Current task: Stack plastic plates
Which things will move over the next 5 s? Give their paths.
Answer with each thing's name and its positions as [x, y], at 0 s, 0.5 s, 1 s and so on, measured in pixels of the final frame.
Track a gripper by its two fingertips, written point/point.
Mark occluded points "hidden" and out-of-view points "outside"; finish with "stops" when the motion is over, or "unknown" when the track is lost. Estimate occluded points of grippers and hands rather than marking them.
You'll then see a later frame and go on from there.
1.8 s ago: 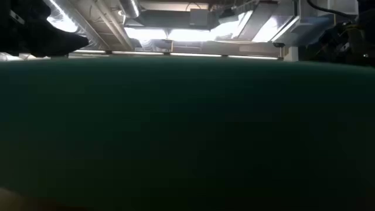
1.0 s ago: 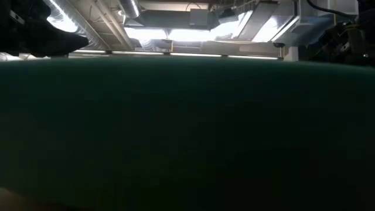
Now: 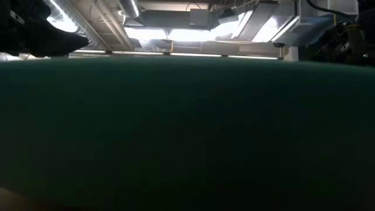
teal plate: [187, 135] [187, 135] [187, 135] [187, 135] [187, 135] [187, 135] [187, 130] [187, 123] [187, 115] [196, 149] [213, 111]
robot's left gripper: [87, 41]/[87, 41] [90, 45]/[90, 45] [94, 52]/[94, 51] [92, 32]/[92, 32] [109, 31]/[109, 31] [155, 19]/[155, 17] [142, 92]/[143, 84] [135, 131]/[138, 127] [138, 137]/[138, 136] [173, 107]/[173, 107] [192, 66]/[193, 66]
robot's right gripper: [291, 66]/[290, 67] [291, 66]/[290, 66] [292, 61]/[292, 62] [292, 44]/[292, 45] [285, 44]/[284, 44] [282, 35]/[282, 36] [280, 39]/[280, 39] [275, 46]/[275, 47] [275, 46]/[275, 46] [275, 46]/[275, 47] [274, 49]/[274, 49]

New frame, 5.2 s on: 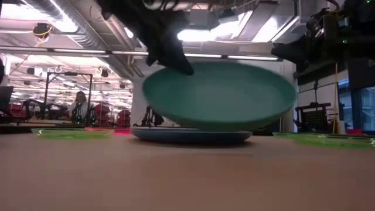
teal plate: [219, 96] [200, 109] [199, 115] [195, 122] [193, 125] stops
dark grey plate: hidden hidden hidden hidden hidden hidden hidden [4, 129] [62, 66] [163, 72] [188, 98]
robot's left gripper: [191, 73]/[191, 73] [178, 91]/[179, 90] [175, 97]/[177, 97] [161, 75]/[163, 74] [91, 78]/[89, 76] outside outside outside [81, 65]/[81, 65] [155, 65]/[155, 64] [164, 100]/[165, 99]
robot's right gripper: [274, 49]/[274, 49] [273, 50]/[273, 51] [273, 53]/[273, 53] [273, 55]/[273, 58] [273, 53]/[272, 57] [273, 50]/[272, 54] [270, 56]/[269, 59] stops

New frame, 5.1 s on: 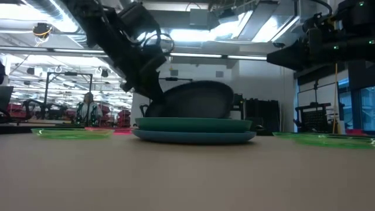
dark grey plate: [189, 104] [190, 118] [190, 119] [189, 119] [191, 119] hidden hidden hidden hidden hidden hidden
orange plate: hidden hidden hidden hidden hidden hidden [349, 91] [310, 95] [244, 101] [194, 108] [198, 117]
robot's left gripper: [164, 103]/[165, 103] [165, 97]/[169, 96] [161, 89]/[161, 87] [157, 80]/[156, 76] [158, 80]/[157, 77] [157, 80]/[157, 77] [156, 79]/[155, 76] [135, 53]/[133, 49] [133, 57]/[132, 54] [132, 61]/[130, 59] [123, 84]/[119, 80]
robot's right gripper: [269, 55]/[269, 58] [270, 65]/[270, 68] [294, 61]/[289, 69] outside/[359, 90] outside outside outside [266, 73]/[266, 73] [220, 85]/[220, 86] [209, 107]/[209, 108] [207, 100]/[211, 103]

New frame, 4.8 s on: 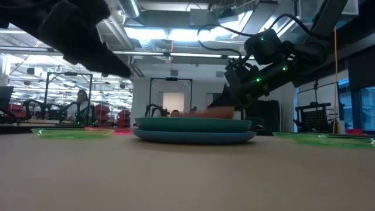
translucent green plate: [73, 134] [73, 134] [73, 134] [94, 115] [115, 96] [148, 99] [185, 107] hidden hidden hidden hidden
robot's left gripper: [131, 74]/[129, 71] [88, 108]/[84, 108] [73, 133]/[68, 139] [72, 135]/[72, 135] [108, 92]/[108, 92] [163, 71]/[163, 71] [187, 106]/[187, 106] [189, 100]/[190, 103] [173, 74]/[172, 75] [141, 70]/[142, 69] [114, 96]/[117, 98]
robot's right gripper: [208, 107]/[210, 109] [210, 65]/[213, 70] [215, 61]/[217, 67] [214, 54]/[215, 59] [219, 28]/[220, 35] [220, 23]/[220, 29] [220, 26]/[220, 32] [221, 31]/[220, 37] stops

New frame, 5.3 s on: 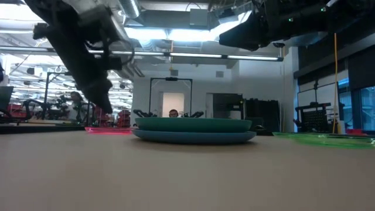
translucent pink plate: [112, 131] [112, 131] [112, 131] [112, 131] [112, 131] [112, 131] [107, 127] [136, 108] [166, 89] [180, 97] [191, 107]
robot's left gripper: [109, 110]/[111, 113] [104, 120]/[105, 123] [95, 120]/[95, 123] [107, 116]/[106, 120] [105, 128]/[104, 132] [102, 134]/[102, 135] [106, 126]/[106, 126] [126, 103]/[126, 103] [158, 82]/[158, 82] [173, 93]/[173, 93] [181, 108]/[181, 109]
robot's right gripper: [221, 34]/[221, 39] [221, 34]/[221, 39] [222, 37]/[222, 42] [222, 39]/[222, 44] [222, 39]/[222, 44] [222, 42]/[223, 46] [222, 42]/[223, 46] [222, 42]/[223, 45] [222, 40]/[223, 44] [225, 36]/[226, 41] [228, 44]/[229, 48]

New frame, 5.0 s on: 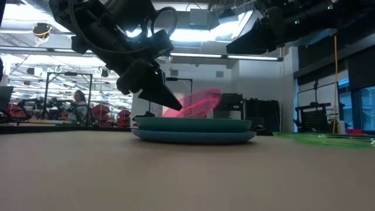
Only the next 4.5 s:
robot's left gripper: [181, 108]/[181, 109] [171, 102]/[171, 102] [160, 79]/[159, 79] [147, 59]/[145, 55] stops
robot's right gripper: [228, 44]/[229, 48] [228, 43]/[228, 47] [229, 47]/[229, 50] [264, 68]/[262, 72] [329, 89]/[319, 96] [323, 139]/[319, 133] [321, 143]/[320, 141] [321, 142]/[321, 142] [319, 135]/[319, 135] [312, 122]/[312, 122]

